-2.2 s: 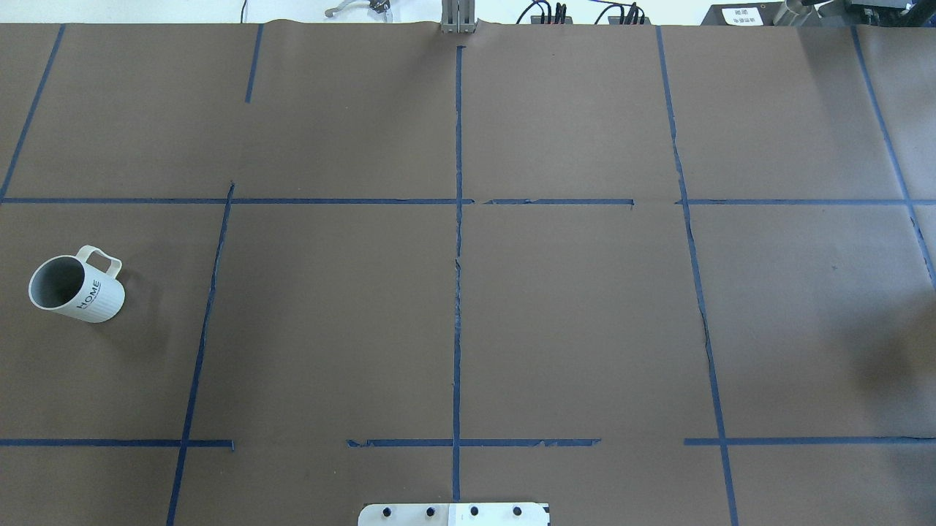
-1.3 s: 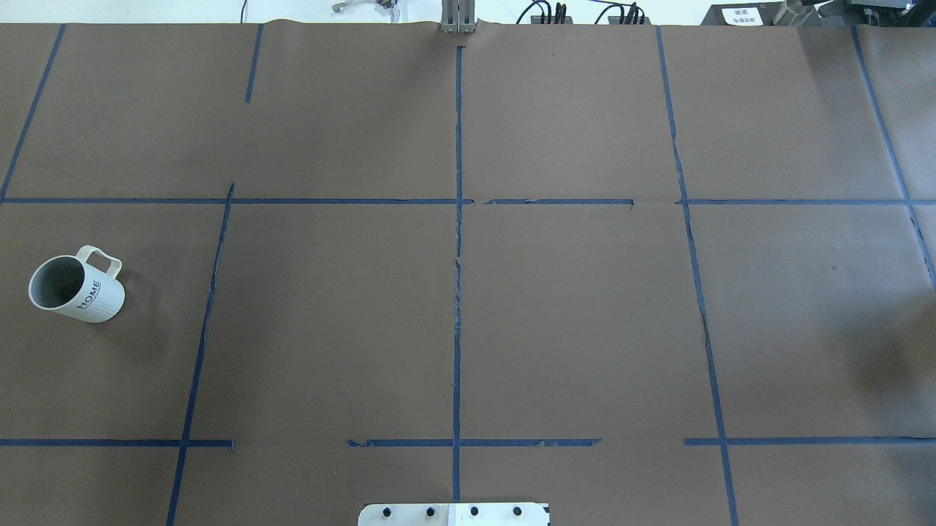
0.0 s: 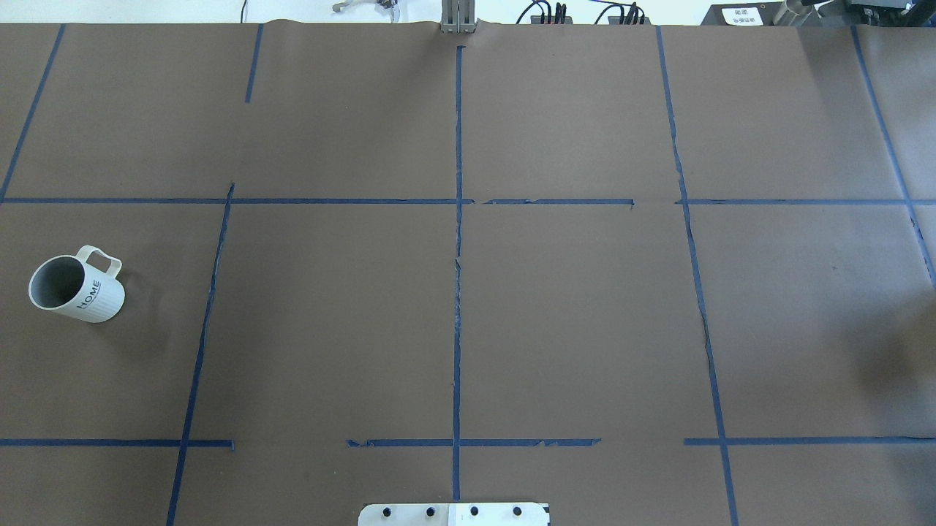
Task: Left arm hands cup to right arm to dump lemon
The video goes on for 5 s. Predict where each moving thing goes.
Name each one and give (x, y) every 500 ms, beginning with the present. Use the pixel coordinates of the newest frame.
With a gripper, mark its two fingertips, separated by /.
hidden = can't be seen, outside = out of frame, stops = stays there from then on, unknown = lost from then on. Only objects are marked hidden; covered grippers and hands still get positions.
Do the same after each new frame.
white HOME mug: (78, 288) (78, 288) (78, 288) (85, 284) (92, 281) (162, 222) (307, 192) (396, 185) (465, 188) (500, 232) (511, 252)
lemon slices: hidden hidden hidden hidden hidden hidden hidden hidden (465, 193) (500, 237) (511, 257)
robot's left gripper: outside outside outside/(9, 264) (14, 280)/(63, 289) (61, 286)/(71, 289) (129, 230)/(132, 230) (283, 207)/(286, 206) (372, 192)/(375, 191) (438, 209)/(441, 207) (471, 252)/(474, 250) (482, 272)/(485, 271)
robot's right gripper: outside outside outside outside outside (861, 219)/(905, 192) (684, 197)/(735, 170) (556, 245)/(616, 215) (500, 302)/(564, 271) stops

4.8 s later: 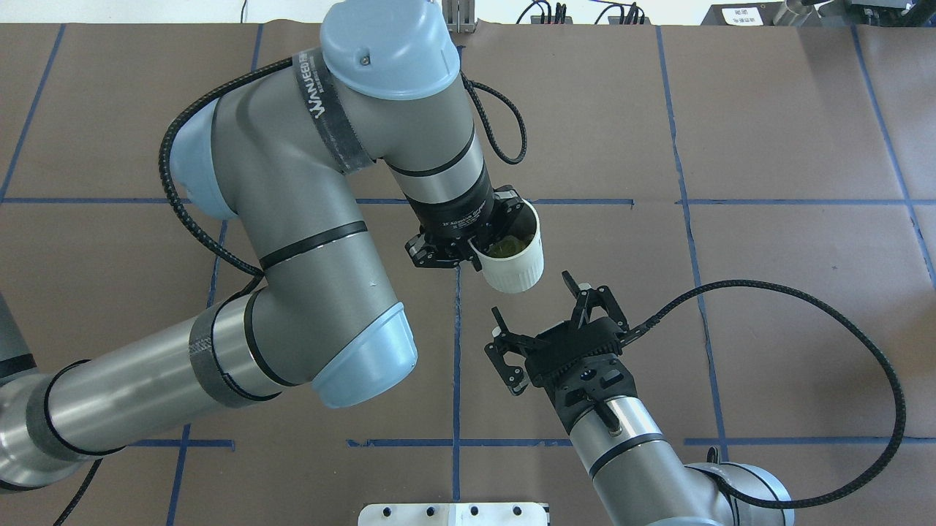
white HOME mug: (507, 245) (516, 261) (524, 277) (531, 286) (535, 285) (581, 268) (668, 233) hidden hidden hidden hidden
lemon slices: (507, 250) (515, 265) (524, 281) (531, 290) (536, 293) (582, 278) (668, 246) hidden hidden hidden hidden
robot's left gripper: (478, 265)/(481, 263) (485, 281)/(488, 279) (494, 296)/(497, 295) (502, 315)/(508, 312) (474, 322)/(531, 293) (412, 251)/(486, 206) (348, 217)/(419, 171) (331, 218)/(402, 174) (319, 226)/(390, 182) (303, 237)/(373, 194) (301, 239)/(371, 198)
robot's right gripper: (498, 310)/(562, 277) (499, 309)/(563, 275) (499, 308)/(563, 274) (501, 305)/(561, 274) (506, 301)/(562, 272) (518, 296)/(573, 269) (614, 250)/(669, 238) (768, 206)/(818, 205) (905, 208)/(933, 218) outside outside

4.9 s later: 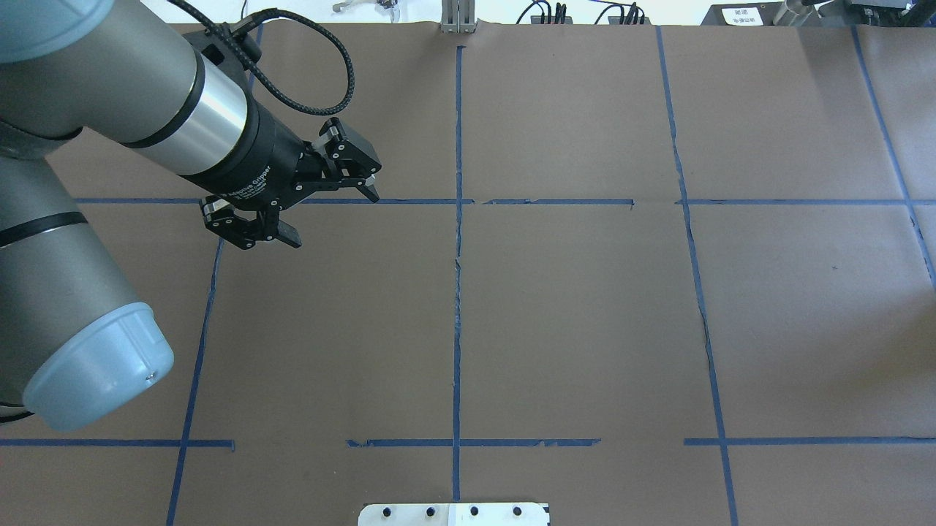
white HOME mug: hidden hidden hidden hidden hidden hidden (841, 105) (673, 155) (546, 209) (514, 236) (501, 256)
robot's left gripper: (301, 239)/(371, 198) (303, 239)/(373, 198) (303, 238)/(374, 197) (301, 239)/(372, 197) (296, 225)/(366, 183) (299, 226)/(369, 185) (321, 228)/(391, 189) (369, 209)/(438, 171) (403, 202)/(471, 166) (426, 242)/(492, 213) (436, 266)/(494, 245)
robot's right gripper: outside outside outside outside outside outside (806, 85)/(802, 122) (618, 168)/(658, 169) (500, 221)/(551, 214) (476, 245)/(530, 234) (473, 255)/(527, 242)

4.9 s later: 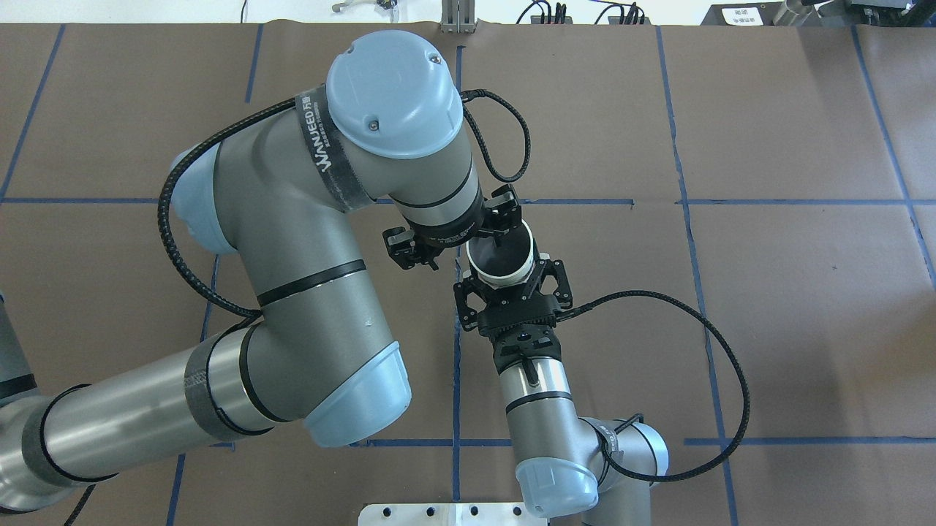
white HOME mug: (502, 254) (496, 263) (493, 266) (494, 256) (462, 240) (351, 222) (221, 245) (133, 250) (72, 257) (57, 266) (64, 276)
robot's left gripper: (435, 263)/(494, 241) (440, 271)/(489, 253) (453, 268)/(472, 262) (462, 265)/(466, 264) (443, 238)/(446, 237) (313, 224)/(317, 224) (180, 247)/(184, 247) (97, 250)/(100, 250) (33, 253)/(36, 253) (22, 263)/(25, 263) outside/(22, 248)
robot's right gripper: (473, 254)/(527, 241) (465, 267)/(521, 253) (462, 271)/(518, 257) (469, 288)/(530, 271) (485, 302)/(541, 284) (501, 260)/(556, 241) (538, 195)/(591, 177) (621, 129)/(677, 110) (729, 148)/(786, 131) (759, 164)/(814, 148) (798, 164)/(853, 149)

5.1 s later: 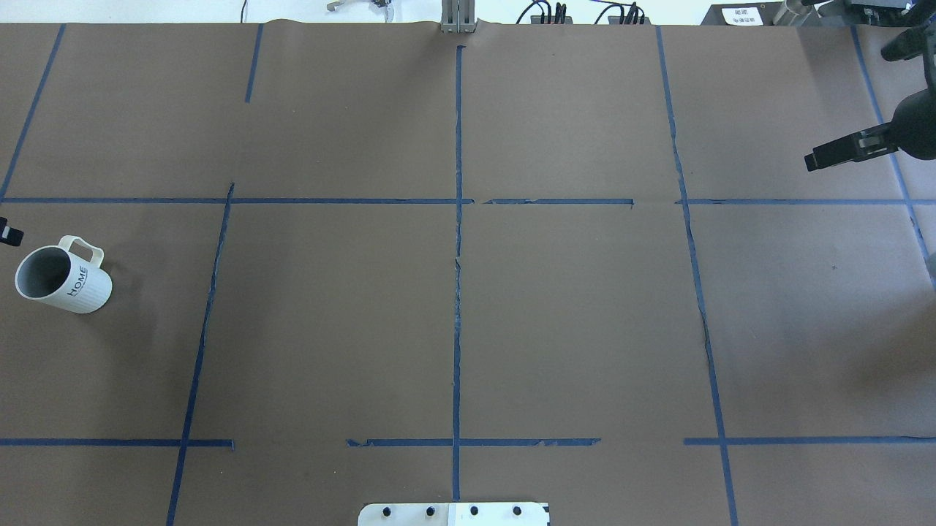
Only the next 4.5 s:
robot's left gripper: outside/(13, 241) outside outside outside outside outside outside outside outside outside
robot's right gripper: (811, 163)/(866, 149) outside outside outside outside outside outside outside outside outside

